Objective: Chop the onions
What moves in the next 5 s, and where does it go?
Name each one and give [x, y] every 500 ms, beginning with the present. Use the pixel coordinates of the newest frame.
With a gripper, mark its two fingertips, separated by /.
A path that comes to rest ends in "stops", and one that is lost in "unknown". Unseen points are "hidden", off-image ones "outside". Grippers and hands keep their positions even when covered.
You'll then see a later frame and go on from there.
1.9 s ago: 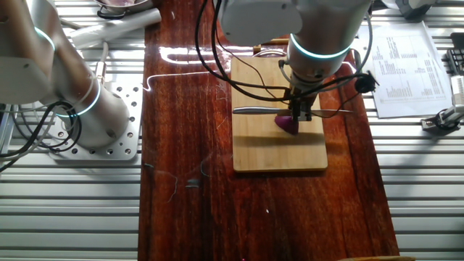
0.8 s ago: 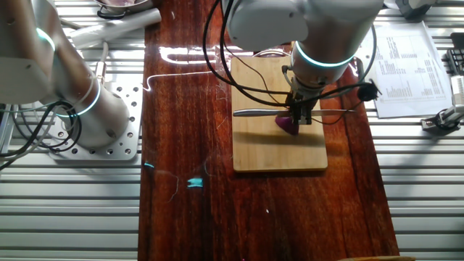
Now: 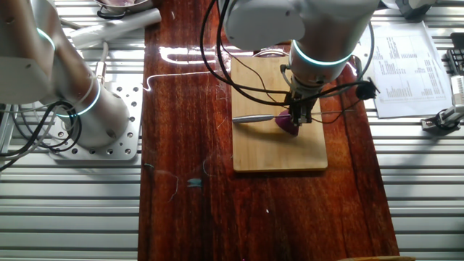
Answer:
gripper: [295, 114]/[295, 121] [295, 113]/[296, 120] [295, 111]/[295, 118] [294, 112]/[295, 119] [295, 113]/[295, 114] [296, 112]/[296, 112] [297, 111]/[297, 111] [299, 114]/[299, 115] [300, 117]/[300, 117] [301, 113]/[301, 113] [300, 110]/[300, 111]

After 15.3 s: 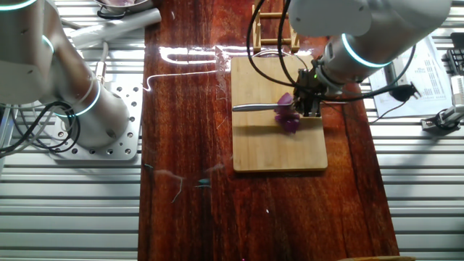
steel knife: [287, 106] [287, 100] [286, 94] [284, 95] [284, 96] [284, 96] [284, 96] [283, 98] [281, 99] [281, 97] [281, 92]
gripper: [294, 109]/[294, 109] [293, 102]/[293, 103] [292, 96]/[292, 96] [290, 97]/[290, 97] [289, 99]/[289, 99] [289, 98]/[289, 99] [289, 98]/[289, 98] [289, 101]/[289, 101] [289, 102]/[289, 102] [289, 98]/[289, 98] [288, 93]/[288, 93]

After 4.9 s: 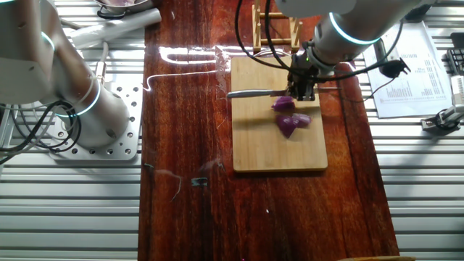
steel knife: [281, 92] [280, 90] [279, 91] [278, 91] [278, 101] [278, 106] [278, 113] [278, 118] stops
gripper: [289, 94]/[289, 94] [287, 93]/[287, 93] [282, 97]/[282, 97] [283, 94]/[283, 94] [284, 104]/[284, 104] [284, 109]/[284, 109] [285, 114]/[285, 114] [285, 121]/[285, 121] [282, 122]/[282, 123] stops

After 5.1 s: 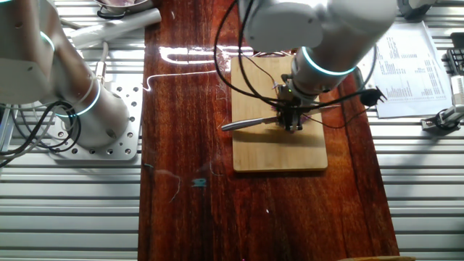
gripper: [280, 124]/[280, 124] [280, 121]/[281, 126] [281, 115]/[282, 121] [290, 113]/[291, 120] [291, 114]/[292, 120] [292, 113]/[293, 120] [292, 113]/[293, 120] [295, 112]/[296, 121] [296, 116]/[296, 117] stops

